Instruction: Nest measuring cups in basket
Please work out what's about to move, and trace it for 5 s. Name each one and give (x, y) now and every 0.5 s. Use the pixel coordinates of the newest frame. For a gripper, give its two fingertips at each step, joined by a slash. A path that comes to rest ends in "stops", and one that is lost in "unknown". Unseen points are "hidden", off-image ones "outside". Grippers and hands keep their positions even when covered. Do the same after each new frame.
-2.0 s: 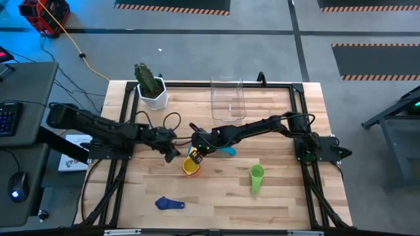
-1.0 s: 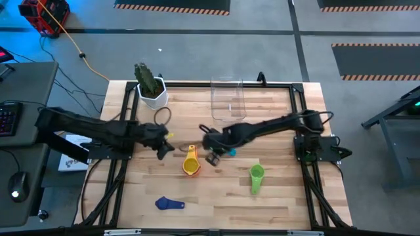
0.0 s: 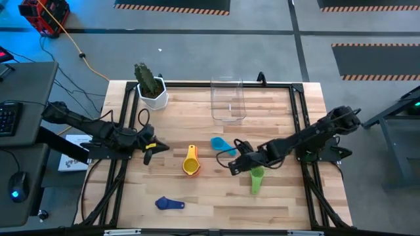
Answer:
green measuring cup: (257, 178) (256, 178) (255, 178) (246, 178) (228, 174) (210, 170) (195, 166) (193, 163) (191, 162) (191, 160) (192, 158)
robot's left gripper: (169, 149)/(169, 149) (170, 143)/(170, 143) (170, 141)/(170, 141) (171, 141)/(171, 142) (171, 137)/(171, 139) (168, 127)/(168, 128) stops
robot's right gripper: (233, 167)/(234, 166) (248, 174)/(254, 170) (246, 176)/(252, 174) (231, 180)/(231, 180) (201, 169)/(201, 169) (202, 169)/(202, 169) (199, 167)/(199, 167) (196, 163)/(196, 163) (193, 162)/(190, 160) (196, 162)/(192, 160) (210, 155)/(210, 155)

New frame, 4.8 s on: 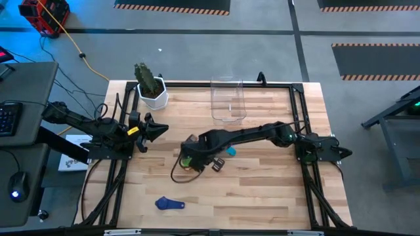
light blue measuring cup: (222, 146) (222, 146) (222, 146) (222, 146) (222, 146) (222, 146) (222, 146) (222, 146) (223, 146) (226, 148) (203, 151)
robot's left gripper: (168, 127)/(168, 128) (173, 142)/(173, 142) (178, 152)/(178, 152) (185, 151)/(185, 151) (189, 150)/(189, 150) (183, 150)/(183, 150) (182, 141)/(182, 141) (182, 141)/(182, 141) (183, 140)/(183, 140) (183, 140)/(183, 140) (178, 135)/(178, 135)
robot's right gripper: (203, 158)/(200, 155) (216, 161)/(216, 161) (209, 155)/(209, 155) (204, 147)/(204, 147) (199, 146)/(199, 146) (211, 142)/(211, 142) (225, 142)/(225, 142) (224, 140)/(229, 137) (220, 141)/(225, 138) (225, 144)/(225, 144) (199, 147)/(199, 147)

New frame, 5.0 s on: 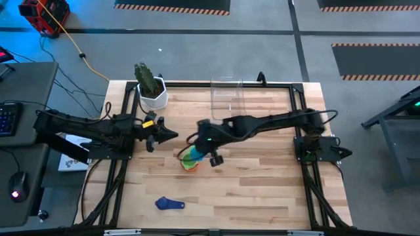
light blue measuring cup: (203, 151) (198, 157) (198, 161) (198, 161) (197, 161) (197, 160) (196, 159) stops
robot's left gripper: (178, 135)/(178, 135) (155, 118)/(155, 118) (155, 117)/(155, 117) (156, 116)/(156, 116) (157, 117)/(157, 117) (168, 124)/(168, 124) (178, 147)/(178, 147) (189, 151)/(189, 151) (193, 152)/(193, 152) (192, 152)/(192, 152) (178, 156)/(178, 156)
robot's right gripper: (199, 147)/(199, 147) (191, 152)/(191, 152) (192, 157)/(191, 157) (194, 159)/(193, 157) (197, 157)/(194, 151) (221, 162)/(221, 162) (216, 157)/(216, 157) (208, 152)/(208, 152) (202, 149)/(202, 149) (203, 146)/(203, 146) (227, 148)/(227, 148)

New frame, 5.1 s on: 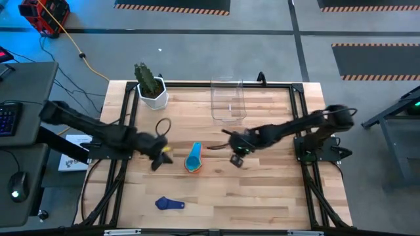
dark blue measuring cup: (169, 204) (169, 204) (169, 204) (169, 204) (170, 196) (170, 186) (171, 174) (175, 160) (178, 149) (179, 150) (181, 152)
robot's left gripper: (173, 162)/(173, 162) (173, 193)/(172, 194) (183, 202)/(177, 210) (186, 202)/(180, 209) (184, 205)/(182, 207) (182, 195)/(182, 195) (177, 160)/(177, 160) (171, 132)/(171, 132) (173, 129)/(173, 129) (178, 131)/(178, 131) (187, 128)/(186, 131)
robot's right gripper: (233, 152)/(233, 152) (235, 157)/(235, 157) (236, 160)/(236, 160) (235, 159)/(235, 159) (235, 159)/(235, 159) (234, 158)/(234, 158) (223, 158)/(223, 158) (203, 146)/(203, 144) (184, 153)/(184, 147) (178, 159)/(177, 153) (178, 157)/(178, 157)

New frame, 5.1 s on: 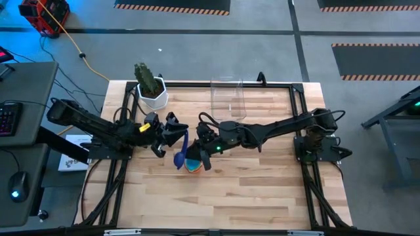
dark blue measuring cup: (181, 152) (188, 152) (194, 152) (195, 157) stops
robot's left gripper: (188, 126)/(186, 130) (188, 126)/(187, 133) (183, 121)/(185, 128) (180, 118)/(181, 124) (169, 110)/(169, 117) (164, 108)/(164, 115) (165, 108)/(165, 115) (165, 108)/(165, 115) (174, 123)/(175, 128) (189, 151)/(189, 151) (193, 147)/(193, 147)
robot's right gripper: (179, 157)/(179, 157) (191, 156)/(191, 156) (199, 161)/(199, 161) (200, 164)/(200, 164) (195, 166)/(195, 166) (199, 165)/(199, 165) (198, 164)/(198, 164) (197, 163)/(200, 160) (228, 158)/(229, 158) (213, 160)/(213, 160) (203, 155)/(203, 155)

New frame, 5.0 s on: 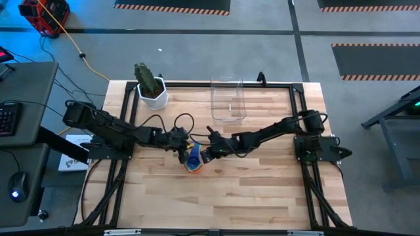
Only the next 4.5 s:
green measuring cup: (194, 159) (194, 159) (194, 159) (194, 159) (194, 159) (194, 159) (194, 159) (197, 159) (208, 155) (217, 147)
light blue measuring cup: (194, 158) (194, 158) (194, 158) (194, 158) (194, 158) (194, 158) (194, 158) (196, 159) (206, 155) (215, 147)
dark blue measuring cup: (194, 156) (194, 156) (194, 156) (194, 156) (194, 156) (194, 156) (194, 156) (196, 157) (204, 153) (213, 146)
yellow measuring cup: (194, 160) (194, 160) (194, 160) (194, 160) (194, 160) (194, 160) (194, 160) (198, 160) (210, 155) (219, 147)
orange measuring cup: (194, 161) (194, 161) (194, 161) (194, 161) (194, 161) (194, 161) (194, 161) (199, 162) (212, 156) (221, 147)
robot's left gripper: (193, 147)/(193, 147) (189, 145)/(189, 145) (181, 137)/(181, 137) (181, 136)/(181, 136) (183, 134)/(183, 134) (183, 133)/(183, 133) (183, 133)/(183, 133) (183, 132)/(183, 132) (182, 131)/(182, 131) (171, 120)/(171, 120)
robot's right gripper: (203, 155)/(203, 155) (205, 153)/(205, 153) (221, 168)/(222, 168) (208, 154)/(215, 155) (195, 151)/(203, 152) (191, 149)/(199, 152) (191, 149)/(199, 152) (192, 148)/(199, 150) (193, 151)/(194, 151) (219, 137)/(220, 137)

